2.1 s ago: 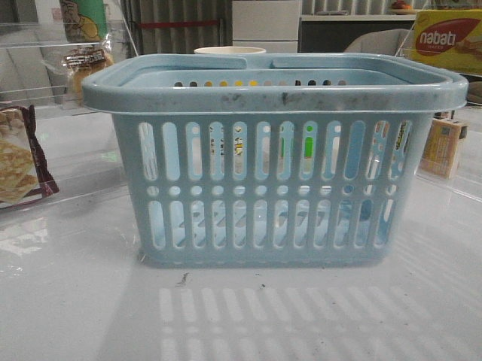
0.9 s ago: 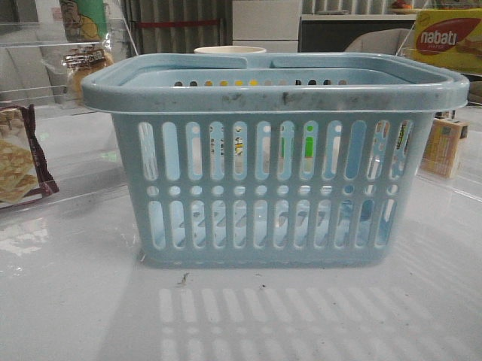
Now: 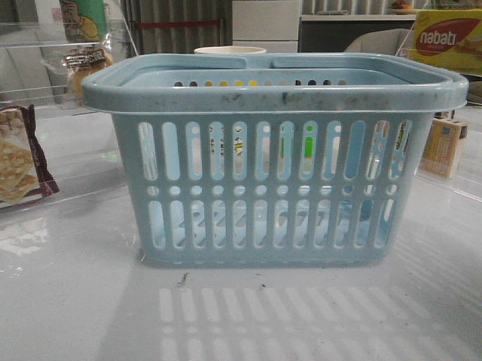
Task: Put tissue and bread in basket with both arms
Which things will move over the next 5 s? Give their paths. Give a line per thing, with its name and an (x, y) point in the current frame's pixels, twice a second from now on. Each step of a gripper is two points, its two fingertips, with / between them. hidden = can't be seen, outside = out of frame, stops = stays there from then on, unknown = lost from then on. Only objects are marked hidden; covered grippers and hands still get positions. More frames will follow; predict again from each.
black tissue pack: hidden hidden hidden hidden hidden hidden hidden (314, 44) (328, 112) (343, 181) (351, 221)
right gripper: outside outside outside outside outside outside outside (326, 12)/(351, 12) (382, 20)/(402, 18) (438, 28)/(452, 24) (471, 32)/(480, 27)

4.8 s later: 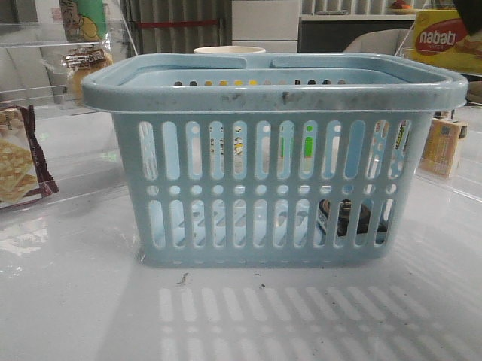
bread in clear wrapper: (86, 71) (86, 71) (86, 71) (86, 71) (86, 71) (86, 71) (88, 70) (82, 50) (130, 24) (191, 4) (227, 43)
left gripper: outside outside outside outside (57, 48)/(6, 50) (83, 66)/(33, 69) (83, 78)/(58, 81) (70, 55)/(54, 57) outside outside outside

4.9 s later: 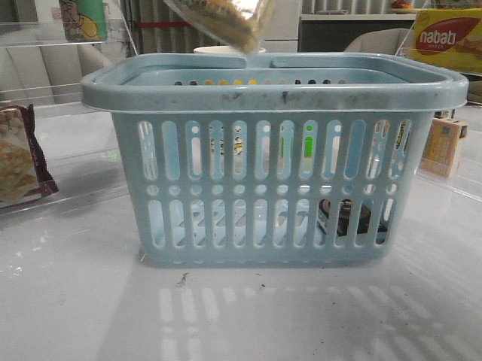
bread in clear wrapper: (224, 15) (244, 176) (248, 205) stops

